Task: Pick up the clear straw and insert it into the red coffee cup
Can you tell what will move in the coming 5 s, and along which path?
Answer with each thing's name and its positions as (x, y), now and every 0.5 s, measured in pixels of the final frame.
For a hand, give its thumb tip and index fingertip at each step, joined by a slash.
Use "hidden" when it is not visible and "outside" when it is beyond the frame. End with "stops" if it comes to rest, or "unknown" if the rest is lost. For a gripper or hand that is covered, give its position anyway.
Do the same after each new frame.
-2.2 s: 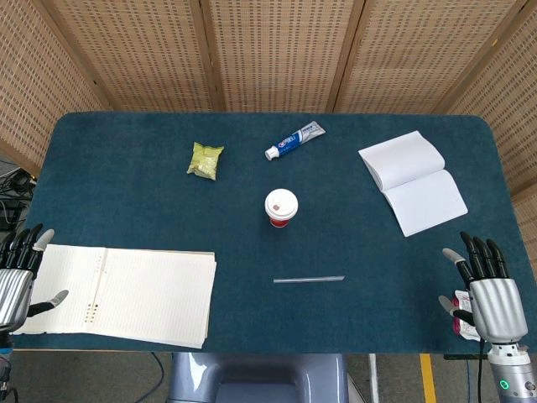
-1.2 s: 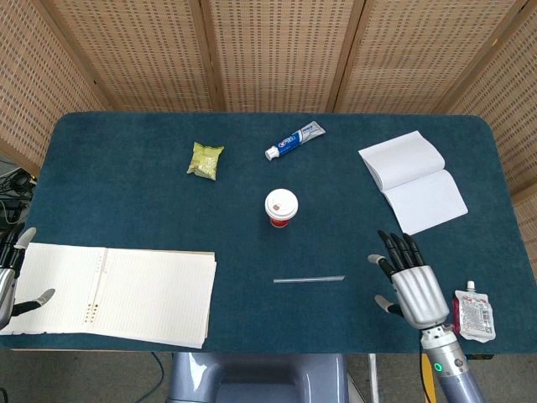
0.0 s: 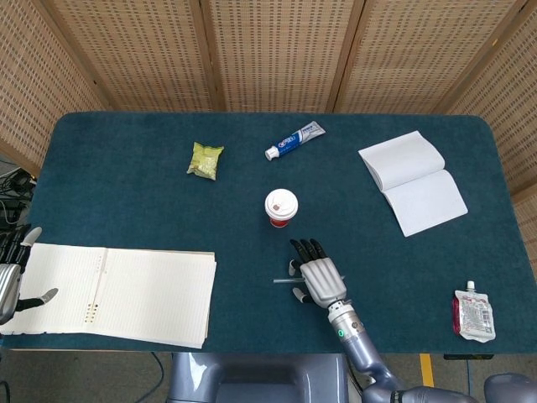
clear straw: (309, 280) (309, 280) (309, 280) (310, 275) (316, 254) (320, 212) (307, 179) (284, 181) (273, 181) (269, 183) (267, 184)
left robot hand: (57, 290)/(40, 228) (57, 289)/(41, 228) (57, 289)/(41, 228) (57, 289)/(40, 228) (59, 289)/(43, 228) (66, 289)/(54, 229) (72, 287)/(61, 228) stops
right robot hand: (294, 289)/(291, 274) (293, 285)/(292, 274) (293, 284)/(293, 278) (294, 279)/(294, 274) (303, 258)/(302, 251) (315, 211)/(315, 204) (307, 173)/(307, 167) (282, 175)/(282, 169) (271, 174)/(271, 168) (267, 175)/(267, 170) (265, 176)/(265, 171)

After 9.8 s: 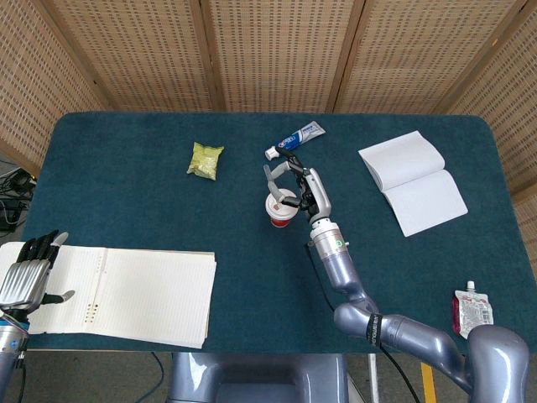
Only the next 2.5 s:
clear straw: (274, 191) (274, 191) (276, 193) (274, 207) (275, 209) (276, 212)
right robot hand: (269, 182)/(271, 176) (271, 182)/(272, 176) (272, 186)/(273, 180) (267, 190)/(268, 180) (275, 192)/(278, 177) (306, 202)/(310, 171)

